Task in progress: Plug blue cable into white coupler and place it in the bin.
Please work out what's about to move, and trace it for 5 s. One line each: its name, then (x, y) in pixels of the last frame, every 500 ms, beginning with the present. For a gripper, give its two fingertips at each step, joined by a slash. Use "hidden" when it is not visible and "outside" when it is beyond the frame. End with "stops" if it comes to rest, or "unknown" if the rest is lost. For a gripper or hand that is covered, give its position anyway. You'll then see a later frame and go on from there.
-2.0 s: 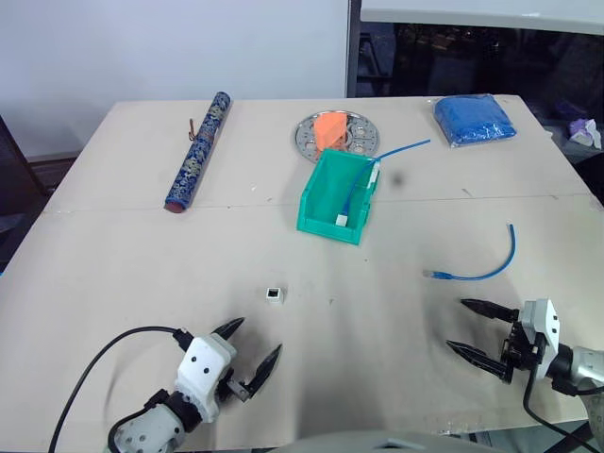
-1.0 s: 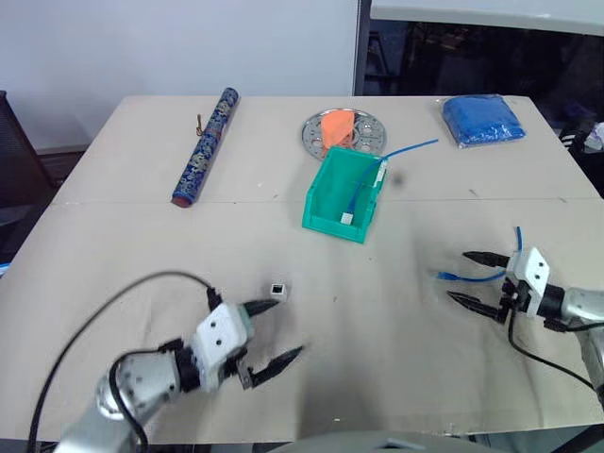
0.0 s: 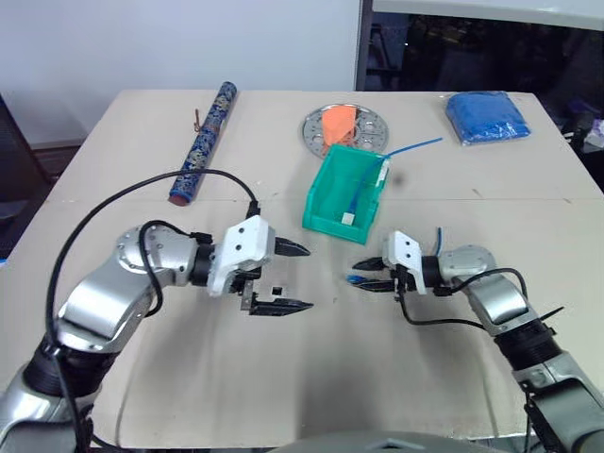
blue network cable: (406, 273) (405, 273) (405, 274) (441, 215) (450, 200) (445, 194) (478, 209) (468, 208) (465, 208) stops
white coupler: (278, 293) (278, 293) (278, 293) (278, 293) (278, 293) (278, 293) (278, 293) (281, 288) (284, 282) stops
left gripper: (311, 253)/(314, 305) (332, 266)/(334, 295) (354, 278)/(353, 285) (400, 238)/(397, 243) (405, 233)/(402, 237) (389, 230)/(401, 247) (243, 290)/(277, 305) (254, 284)/(287, 295) (266, 272)/(299, 284) (274, 276)/(308, 286) (259, 289)/(289, 288)
right gripper: (352, 267)/(351, 283) (405, 275)/(395, 305) (458, 283)/(438, 327) (416, 243)/(400, 266) (407, 227)/(401, 234) (405, 216)/(401, 220) (434, 229)/(430, 234) (429, 228)/(426, 232) (427, 230)/(423, 233) stops

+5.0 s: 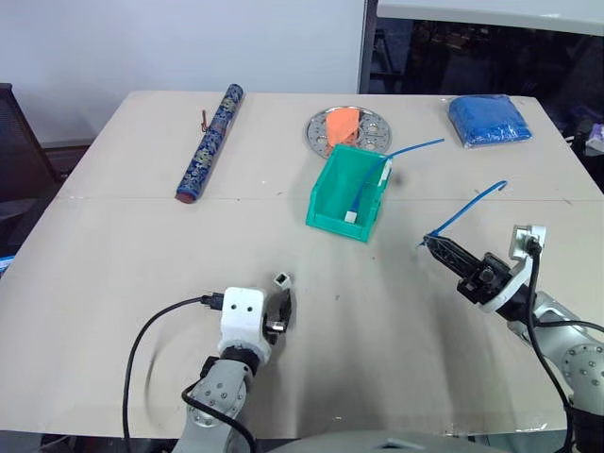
blue network cable: (462, 210) (462, 210) (462, 210) (462, 212) (462, 211) (453, 197) (383, 213) (380, 215) (377, 215) (369, 215) (365, 216)
white coupler: (283, 281) (279, 279) (277, 278) (277, 278) (275, 278) (304, 254) (353, 282) (352, 278) (352, 277) (349, 278) (345, 278)
left gripper: (259, 289)/(289, 288) (253, 291)/(284, 290) (238, 289)/(270, 285) (262, 275)/(297, 282) (267, 277)/(286, 276) (296, 253)/(312, 257) (354, 277)/(352, 293) (353, 272)/(352, 289) (353, 272)/(352, 288) (350, 272)/(349, 289) (346, 272)/(346, 290)
right gripper: (428, 234)/(424, 238) (427, 236)/(423, 240) (426, 235)/(422, 239) (426, 238)/(422, 242) (426, 236)/(422, 240) (416, 226)/(412, 231) (363, 264)/(361, 273) (358, 263)/(356, 273) (358, 262)/(355, 272) (353, 261)/(350, 270) (350, 261)/(346, 270)

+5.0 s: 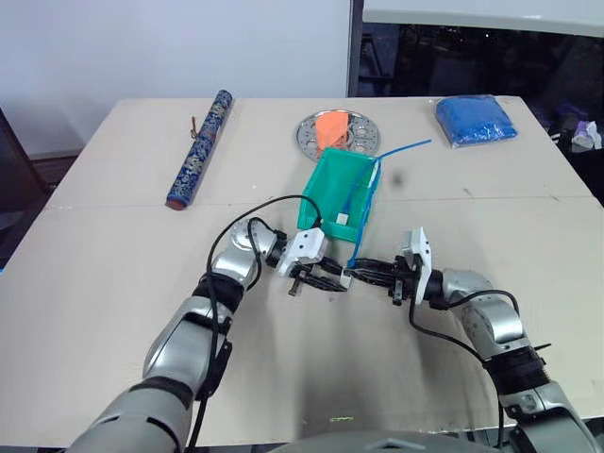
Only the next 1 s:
blue network cable: (365, 216) (365, 117) (346, 164)
white coupler: (345, 278) (330, 188) (336, 211)
left gripper: (346, 272)/(346, 290) (257, 203)/(291, 229) (253, 246)/(289, 269)
right gripper: (350, 261)/(346, 270) (339, 163)/(334, 170) (440, 138)/(409, 154)

